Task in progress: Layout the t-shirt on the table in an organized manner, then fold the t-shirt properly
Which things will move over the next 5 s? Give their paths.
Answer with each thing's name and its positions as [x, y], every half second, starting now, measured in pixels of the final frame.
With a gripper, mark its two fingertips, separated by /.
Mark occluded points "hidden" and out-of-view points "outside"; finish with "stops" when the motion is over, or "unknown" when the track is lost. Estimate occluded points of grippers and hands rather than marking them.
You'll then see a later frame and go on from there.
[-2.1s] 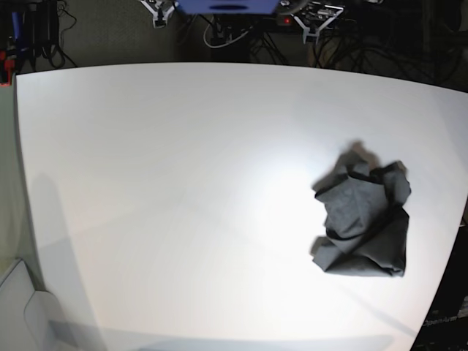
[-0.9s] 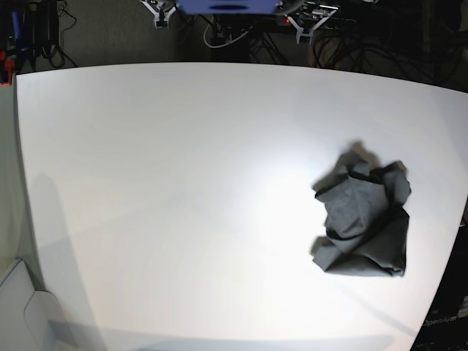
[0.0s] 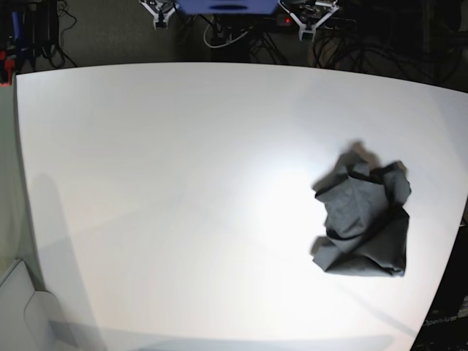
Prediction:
robot's left gripper: [301, 9]/[301, 9] [301, 7]/[301, 7] [312, 15]/[312, 15] [337, 34]/[337, 34] [347, 54]/[346, 54] [375, 68]/[375, 68] [372, 72]/[372, 72] [371, 70]/[371, 70] [371, 72]/[370, 72] [371, 78]/[371, 78] [371, 78]/[371, 78]
robot's right gripper: outside outside [154, 16]/[153, 16] [140, 38]/[138, 38] [156, 71]/[154, 71] [213, 101]/[212, 102] [263, 140]/[262, 141] [315, 202]/[307, 209] [362, 233]/[351, 246] [375, 239]/[354, 267] [368, 270]/[343, 292]

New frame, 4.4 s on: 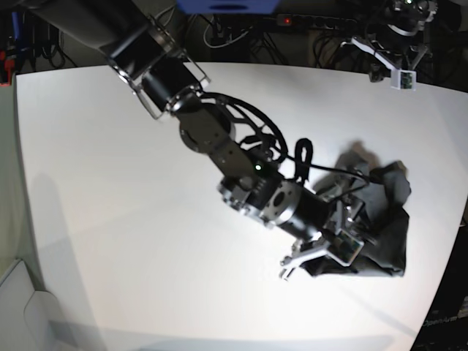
robot's left gripper: [371, 79]/[371, 79] [371, 78]/[371, 78] [371, 83]/[371, 83] [424, 138]/[418, 139] [455, 184]/[446, 185] [462, 202]/[448, 204] outside/[447, 235] [457, 265]/[426, 268] [431, 281]/[398, 281] [420, 277]/[390, 278] [407, 277]/[376, 277]
robot's right gripper: [373, 240]/[355, 264] [371, 268]/[346, 291] [373, 261]/[349, 285] [351, 267]/[325, 285] [280, 245]/[256, 261] [265, 236]/[240, 255] [252, 227]/[226, 244] [254, 208]/[228, 224] [237, 204]/[211, 218] [237, 204]/[211, 218] [242, 205]/[215, 218]

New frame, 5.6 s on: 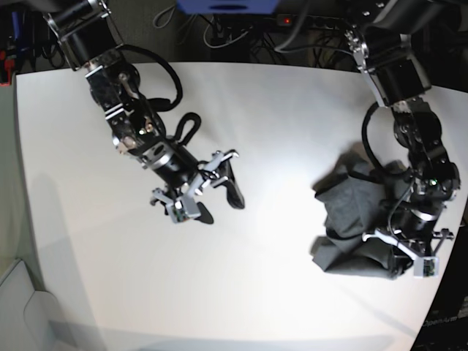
dark grey t-shirt: [364, 222] [363, 224] [373, 243] [381, 303] [388, 315] [362, 300] [289, 309] [252, 283] [222, 262] stops
robot's left gripper: [392, 273]/[390, 273] [399, 286]/[397, 286] [408, 317]/[405, 317] outside outside outside outside outside [467, 275]/[427, 269] [462, 180]/[425, 176] [467, 165]/[430, 163]
robot's right gripper: [241, 206]/[215, 219] [241, 204]/[215, 218] [242, 202]/[215, 215] [235, 192]/[209, 205] [235, 193]/[209, 206] [235, 193]/[209, 206] [230, 196]/[204, 208] [226, 193]/[200, 205] [200, 219]/[174, 227] [168, 246]/[143, 250] [164, 252]/[142, 256]

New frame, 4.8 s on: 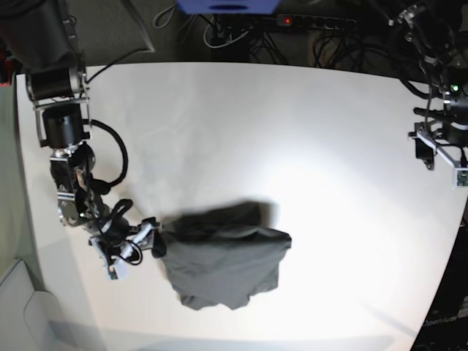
dark grey t-shirt: [223, 262] [225, 261] [225, 260] [229, 261] [208, 264] [225, 269] [253, 275] [224, 233] [213, 229] stops
robot's left gripper: [467, 167]/[431, 166] outside/[432, 161] outside/[452, 151] outside/[451, 147] outside/[448, 137] outside/[447, 133] outside/[447, 132] outside/[443, 142] outside/[442, 152] [390, 203]/[353, 202] [333, 198]/[300, 199]
robot's right gripper: [165, 253]/[142, 257] [179, 239]/[157, 246] [188, 233]/[167, 238] [180, 285]/[179, 286] outside outside outside [114, 312]/[112, 312] [83, 262]/[54, 265] [103, 207]/[73, 212] [105, 180]/[76, 186]

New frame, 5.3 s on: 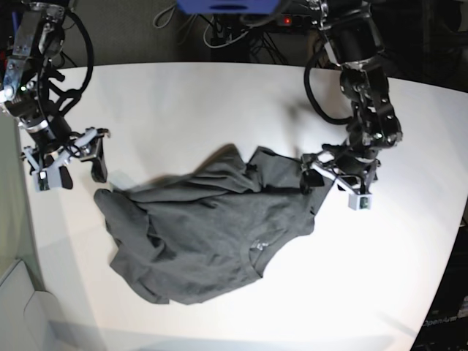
dark grey t-shirt: [213, 229] [213, 229] [213, 229] [213, 229] [216, 226] [231, 215] [253, 204] [265, 197] [270, 195] stops
robot's left gripper: [334, 190]/[302, 191] [343, 183]/[311, 188] [339, 184]/[308, 190] [334, 178]/[327, 179] [336, 164]/[335, 165] [380, 172]/[379, 172] [418, 139]/[417, 139] [430, 123]/[430, 123] [432, 124]/[431, 124] [431, 127]/[430, 127] [431, 130]/[430, 131]
robot's right gripper: [105, 180]/[76, 185] [105, 180]/[76, 186] [105, 180]/[76, 186] [105, 184]/[75, 190] [109, 175]/[79, 181] [113, 172]/[83, 178] [114, 164]/[85, 170] [134, 148]/[105, 158] [152, 137]/[124, 149] [160, 139]/[133, 151] [178, 136]/[152, 149]

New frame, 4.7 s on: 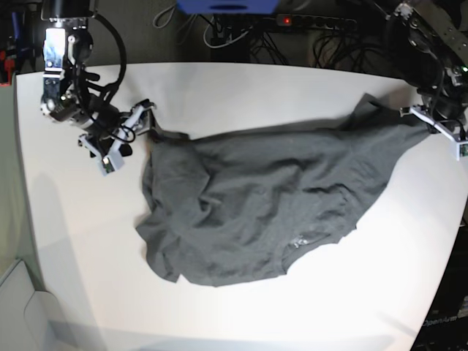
dark grey t-shirt: [270, 195] [270, 195] [270, 195] [270, 195] [270, 195] [271, 196] [288, 192] [309, 183] [322, 179] stops
robot's left gripper: [431, 130]/[430, 130] [431, 130]/[430, 130] [431, 122]/[430, 123] [432, 125]/[431, 125] [431, 124]/[431, 124] [431, 124]/[431, 124] [430, 113]/[429, 113] [427, 89]/[426, 89] [435, 82]/[434, 82] [436, 90]/[435, 90] [437, 92]/[436, 92]
robot's right gripper: [163, 140]/[136, 152] [186, 140]/[160, 154] [178, 173]/[177, 174] [178, 153]/[162, 162] [171, 145]/[151, 153] [179, 142]/[169, 147] [175, 239]/[173, 240] [308, 264]/[306, 265] [332, 203]/[322, 215] [259, 206]/[241, 221] [241, 171]/[223, 181]

